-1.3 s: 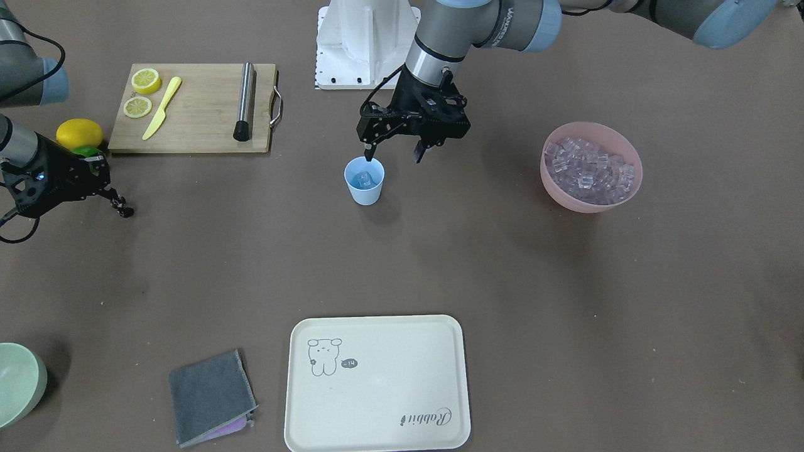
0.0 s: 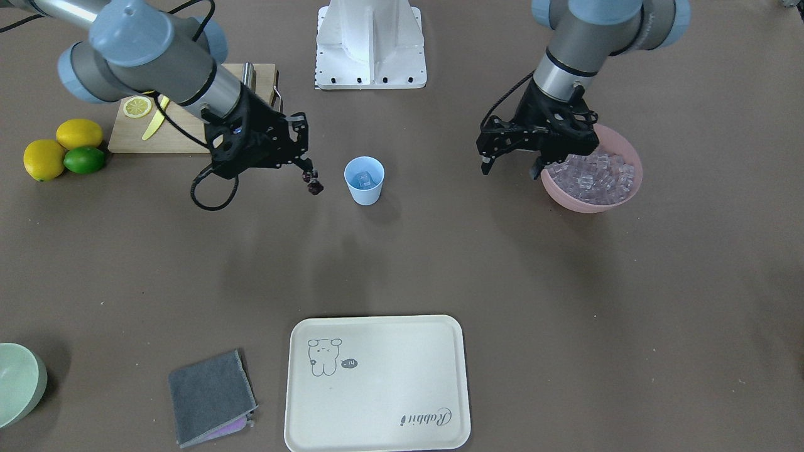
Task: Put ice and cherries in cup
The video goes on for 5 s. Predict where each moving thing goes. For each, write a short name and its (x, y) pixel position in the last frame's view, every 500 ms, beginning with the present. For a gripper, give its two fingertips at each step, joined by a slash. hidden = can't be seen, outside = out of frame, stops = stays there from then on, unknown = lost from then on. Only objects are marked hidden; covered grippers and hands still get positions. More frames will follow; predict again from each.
dark red cherries: (314, 186) (340, 176) (366, 166) (365, 177) (364, 185) stops
robot's left gripper: (528, 177)/(483, 172) (571, 188)/(525, 183) (573, 185)/(527, 180) (571, 185)/(525, 181) (646, 191)/(598, 183) (791, 171)/(743, 156) outside outside outside outside outside
robot's right gripper: (308, 169)/(308, 170) (360, 152)/(360, 152) (363, 152)/(362, 152) (372, 149)/(353, 159) (297, 160)/(251, 177) (116, 178)/(62, 202) outside outside outside stops

